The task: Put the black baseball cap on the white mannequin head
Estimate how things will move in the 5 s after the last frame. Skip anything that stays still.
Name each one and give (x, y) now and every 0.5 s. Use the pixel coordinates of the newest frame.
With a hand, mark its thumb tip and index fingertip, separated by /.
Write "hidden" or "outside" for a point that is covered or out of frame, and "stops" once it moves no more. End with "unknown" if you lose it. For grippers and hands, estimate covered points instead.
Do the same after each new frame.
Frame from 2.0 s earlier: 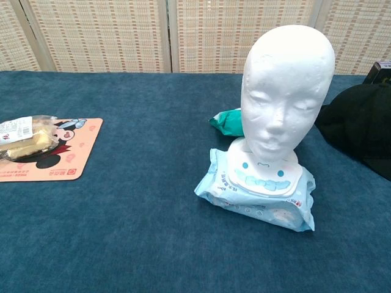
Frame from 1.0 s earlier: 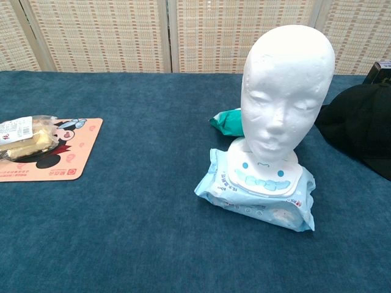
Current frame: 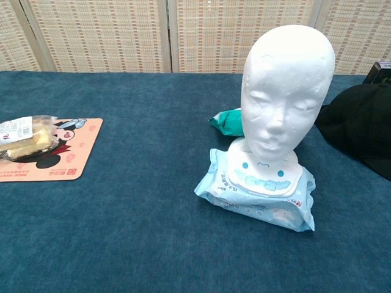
black baseball cap: (368, 127) (368, 127) (368, 127) (368, 127) (368, 127) (368, 127) (368, 127) (368, 126) (366, 120) (362, 106) (356, 91)

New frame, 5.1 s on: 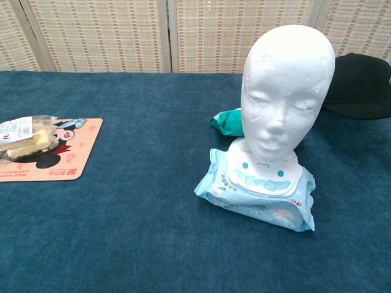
black baseball cap: (354, 87) (352, 78) (352, 78) (352, 77) (354, 76) (356, 77) (360, 76) (363, 56) (346, 27) (310, 15) (286, 25)

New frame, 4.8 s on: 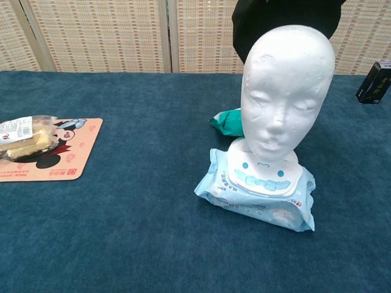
black baseball cap: (286, 22) (285, 30) (289, 34) (287, 41) (284, 44) (283, 53) (289, 61) (292, 71) (294, 79) (294, 83) (294, 84)
five-fingered robot hand: outside outside outside (320, 2)/(312, 0) (317, 20)/(306, 14) (311, 53)/(299, 45) (304, 88)/(293, 79) (298, 117)/(287, 107) (292, 137)/(282, 126) (292, 147)/(271, 124) (316, 153)/(266, 98)

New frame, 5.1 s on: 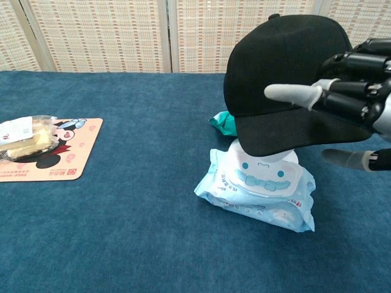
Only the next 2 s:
five-fingered robot hand: (322, 154)/(265, 92) (384, 146)/(328, 57) outside outside outside

